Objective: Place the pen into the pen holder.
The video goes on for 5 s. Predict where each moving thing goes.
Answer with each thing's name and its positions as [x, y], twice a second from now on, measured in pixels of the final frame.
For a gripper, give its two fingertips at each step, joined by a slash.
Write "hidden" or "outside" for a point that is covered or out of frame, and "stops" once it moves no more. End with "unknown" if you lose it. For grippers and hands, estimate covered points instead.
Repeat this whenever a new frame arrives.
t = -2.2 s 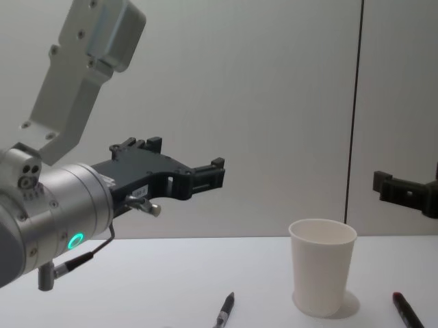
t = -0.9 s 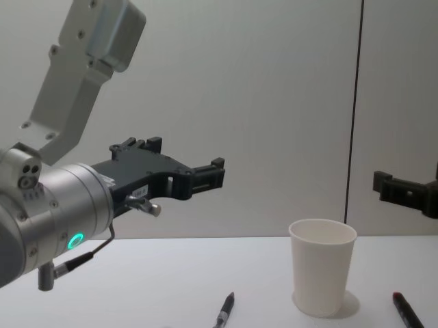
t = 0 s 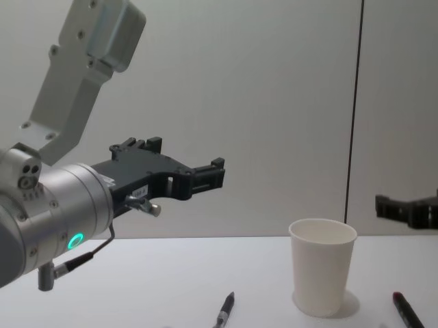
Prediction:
black marker with red ends: [413, 323] [413, 323] [413, 323] [413, 323] [413, 323] [407, 292] [400, 254] [392, 215] [369, 183] [341, 153] [313, 160]
right gripper: [379, 204]/[437, 195] [387, 251]/[437, 246] [384, 288]/[437, 286] [381, 312]/[437, 311] [398, 326]/[434, 326] [398, 297]/[424, 296] [393, 257]/[414, 255] [388, 218]/[404, 215] [365, 187]/[380, 183] [339, 158]/[353, 153] [310, 165]/[324, 159]

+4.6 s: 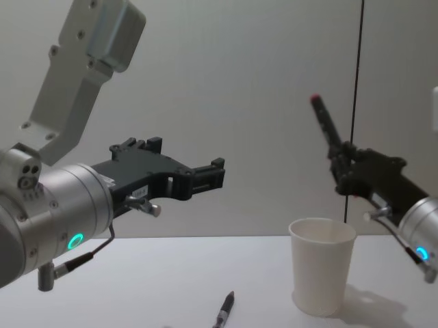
black marker with red ends: [335, 147] [307, 164] [296, 175] [301, 186] [321, 224] [334, 245] [325, 246] [314, 247] stops
right gripper: [333, 152]/[348, 147] [304, 168]/[318, 162] [293, 179]/[307, 172] [299, 188]/[312, 177] [295, 191]/[321, 179] [287, 193]/[329, 179] [286, 174]/[333, 161] [295, 140]/[343, 132] [318, 118]/[370, 114] [360, 128]/[413, 123] [393, 139]/[437, 132]

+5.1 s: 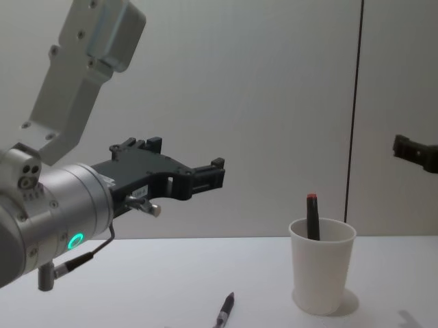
left gripper: [156, 142]/[219, 163] [156, 142]/[219, 163] [156, 142]/[219, 163] [156, 144]/[218, 165] [153, 154]/[216, 173] [151, 175]/[212, 191] [155, 210]/[216, 221] [164, 245]/[224, 252] [175, 282]/[234, 294] [182, 312]/[238, 326] [186, 324]/[232, 327]
right gripper: [398, 141]/[437, 135] [407, 156]/[437, 148] [411, 163]/[437, 155] stops

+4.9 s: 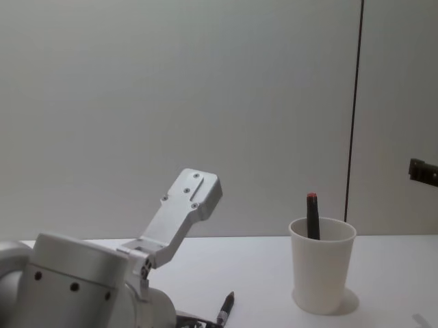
black and clear ballpoint pen: [220, 323] [218, 323] [217, 323] [210, 309] [199, 284] [187, 244] [181, 183] [200, 129] [234, 84] [274, 49] [292, 36]
left gripper: [185, 324]/[234, 327] [192, 326]/[224, 327] [198, 327]/[214, 327] [196, 314]/[205, 315] [186, 291]/[196, 293] [172, 253]/[184, 254] [162, 194]/[177, 195] [175, 144]/[192, 148] [204, 106]/[221, 112] [240, 75]/[257, 85] [257, 62]/[274, 74]
right gripper: [413, 166]/[437, 159] [413, 166]/[437, 159] [413, 166]/[437, 159] [413, 166]/[437, 159] [413, 166]/[437, 159] [413, 166]/[437, 159] [413, 166]/[437, 159] [413, 166]/[437, 159] [413, 166]/[437, 159] [413, 166]/[437, 159] [400, 149]/[437, 146]

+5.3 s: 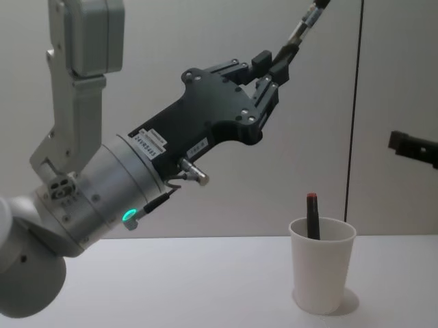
black and clear ballpoint pen: [302, 29] [306, 25] [307, 25] [307, 25] [307, 25] [307, 25] [307, 25] [308, 20] [308, 18] [313, 16] [339, 38]
left gripper: [268, 55]/[284, 68] [270, 52]/[287, 66] [272, 51]/[288, 65] [272, 51]/[288, 65] [272, 51]/[288, 65] [272, 51]/[288, 65] [272, 51]/[288, 65] [271, 50]/[289, 65] [263, 43]/[305, 69] [252, 39]/[315, 78] [252, 39]/[315, 78]
right gripper: [393, 139]/[437, 138] [381, 104]/[433, 107] [381, 33]/[426, 40] [401, 4]/[435, 0] [363, 1]/[395, 0] [339, 0]/[362, 0] [331, 0]/[344, 0] [329, 0]/[339, 0] [330, 0]/[340, 0] [335, 0]/[346, 0] [356, 0]/[366, 0]

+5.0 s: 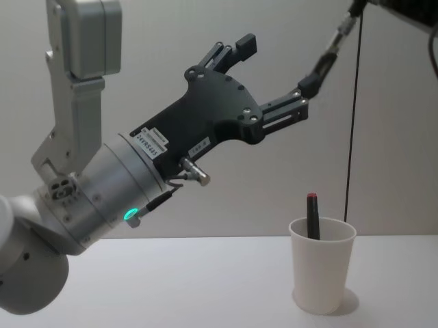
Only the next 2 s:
black and clear ballpoint pen: [339, 38] [367, 80] [350, 139] [334, 197] [318, 256]
right gripper: [356, 0]/[366, 0] [370, 42]/[385, 41] [353, 80]/[376, 78] [335, 118]/[367, 115] [318, 156]/[358, 152]

